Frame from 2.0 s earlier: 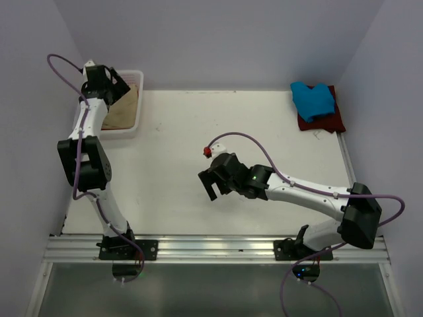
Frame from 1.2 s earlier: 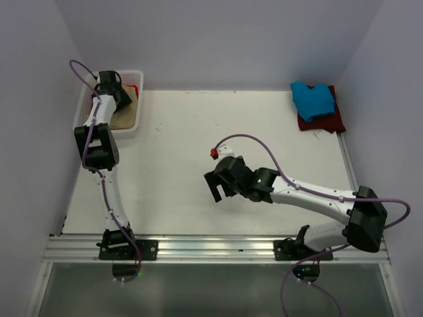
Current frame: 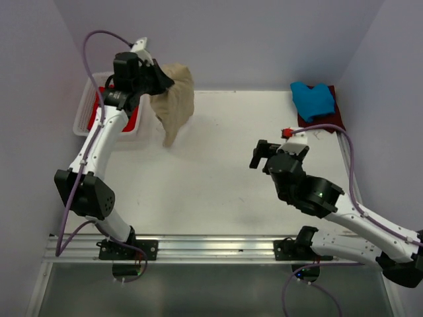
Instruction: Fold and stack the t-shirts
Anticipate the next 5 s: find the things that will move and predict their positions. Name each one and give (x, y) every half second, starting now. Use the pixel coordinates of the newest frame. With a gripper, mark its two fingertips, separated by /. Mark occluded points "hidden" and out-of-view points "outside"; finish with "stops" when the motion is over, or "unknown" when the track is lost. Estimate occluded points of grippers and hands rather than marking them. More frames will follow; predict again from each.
tan t-shirt: (173, 100) (221, 135) (221, 141) (216, 173) (210, 202) (211, 204) (211, 197) (197, 166) (189, 160) (186, 161) (183, 155)
robot's left gripper: (172, 81)/(172, 81) (225, 112)/(225, 112) (227, 113)/(227, 113) (214, 184)/(215, 184) (211, 203)/(233, 215) (197, 173)/(211, 178) (211, 181)/(211, 181) (180, 145)/(180, 145) (179, 129)/(179, 129) (176, 125)/(176, 125) (170, 123)/(170, 123)
robot's right gripper: (254, 150)/(280, 152) (269, 144)/(297, 150) (276, 143)/(303, 151) (278, 142)/(305, 150) (264, 144)/(290, 148) (272, 143)/(299, 149) (275, 148)/(301, 154) (256, 154)/(281, 156) (219, 156)/(239, 153) (194, 167)/(212, 162) (195, 179)/(199, 178)

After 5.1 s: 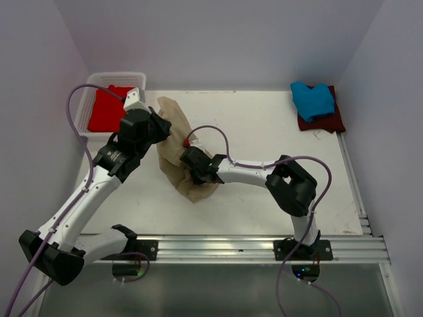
tan t-shirt: (183, 154) (193, 164) (204, 179) (205, 200) (205, 200) (205, 200) (205, 200) (205, 200) (216, 192) (231, 182) (230, 180)
robot's left gripper: (169, 123)/(169, 123) (155, 125)/(155, 125) (154, 158)/(155, 158) (163, 181)/(181, 179) (189, 208)/(195, 211) (184, 204)/(188, 206) (156, 211)/(166, 209) (146, 214)/(156, 209) (154, 207)/(162, 204) (176, 172)/(183, 171) (167, 165)/(175, 163)
robot's right gripper: (197, 178)/(199, 178) (232, 169)/(232, 169) (269, 174)/(274, 174) (269, 173)/(295, 173) (262, 167)/(288, 168) (263, 168)/(289, 168) (262, 167)/(287, 168) (261, 171)/(286, 171) stops

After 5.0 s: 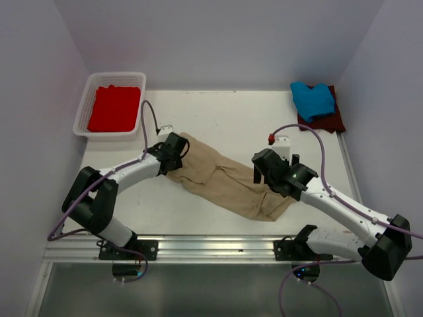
tan t-shirt: (230, 180) (230, 180) (230, 180) (230, 180) (230, 180) (230, 180) (230, 180) (229, 180) (226, 180) (221, 179) (214, 177)
robot's left gripper: (167, 165)/(175, 163) (167, 171)/(171, 170) (170, 174)/(175, 173) (168, 177)/(173, 177) (166, 171)/(170, 170) (166, 173)/(170, 172) (168, 172)/(168, 172) (178, 154)/(178, 154) (171, 146)/(171, 146) (168, 123)/(168, 123) (162, 121)/(162, 121)
robot's right gripper: (261, 173)/(286, 174) (260, 172)/(285, 173) (259, 173)/(283, 174) (259, 173)/(283, 174) (259, 173)/(283, 173) (259, 173)/(282, 173) (259, 173)/(282, 173) (257, 173)/(281, 173) (268, 169)/(292, 174) (269, 186)/(283, 191) (274, 189)/(275, 189)

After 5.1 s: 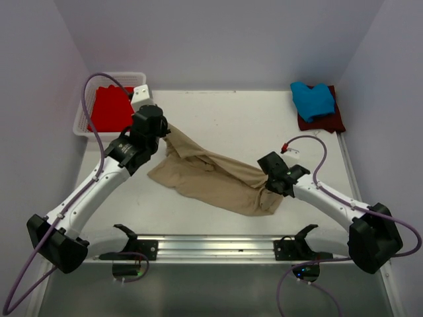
tan t-shirt: (213, 176) (207, 173) (201, 174) (200, 174) (200, 174) (200, 174) (203, 173) (211, 170) (212, 160) (214, 159) (222, 176)
robot's left gripper: (160, 120)/(160, 120) (140, 123)/(140, 123) (136, 125)/(136, 125) (138, 126)/(138, 126) (139, 126)/(139, 126) (139, 129)/(139, 129) (138, 129)/(138, 129) (139, 130)/(139, 130) (137, 105)/(137, 105) (83, 100)/(83, 100) (95, 78)/(95, 78)
robot's right gripper: (275, 186)/(275, 186) (284, 172)/(289, 173) (275, 180)/(296, 183) (277, 171)/(290, 178) (278, 168)/(284, 177) (273, 173)/(278, 183) (277, 175)/(278, 178) (283, 162)/(283, 162) (303, 112)/(303, 112) (369, 118)/(369, 118) (362, 96)/(362, 96)

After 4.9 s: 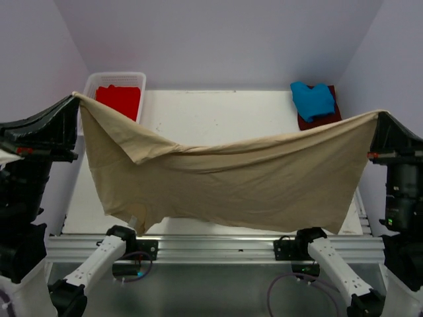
tan t-shirt: (225, 178) (208, 167) (198, 182) (208, 200) (215, 187) (215, 176) (214, 158) stops
robot's left gripper: (75, 92)/(75, 92) (148, 75)/(148, 75) (9, 204)/(9, 204) (140, 73)/(140, 73) (157, 119)/(157, 119) (159, 96)/(159, 96) (154, 83)/(174, 82) (166, 89)/(173, 88) (183, 158)/(183, 158) (186, 179)/(186, 179) (191, 228)/(197, 230)
robot's right gripper: (384, 109)/(384, 109) (306, 91)/(306, 91) (412, 162)/(412, 162) (300, 91)/(300, 91) (276, 129)/(276, 129) (279, 100)/(279, 100) (280, 99)/(295, 107) (294, 113)/(295, 114) (291, 154)/(291, 154) (289, 161)/(289, 161) (291, 162)/(292, 162)

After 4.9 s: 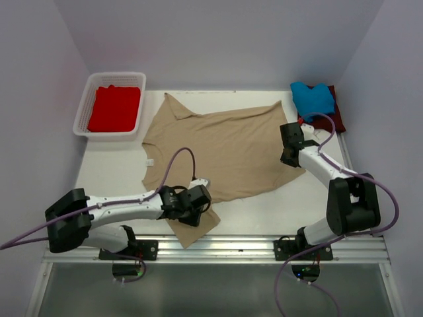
robot's left gripper: (193, 220)/(198, 222) (174, 240)/(185, 245) (186, 246)/(195, 251) (184, 243)/(192, 248) (186, 245)/(187, 246) (183, 244)/(183, 244) (181, 243)/(181, 243) (181, 243)/(181, 243) (180, 243)/(180, 243) (179, 242)/(179, 242) (169, 217)/(169, 217)
robot's right gripper: (291, 162)/(291, 162) (290, 162)/(292, 162) (291, 160)/(292, 161) (291, 160)/(292, 161) (293, 160)/(294, 161) (299, 159)/(303, 161) (290, 161)/(293, 162) (292, 161)/(296, 163) (293, 161)/(295, 163) (296, 162)/(296, 162) (306, 154)/(306, 154)

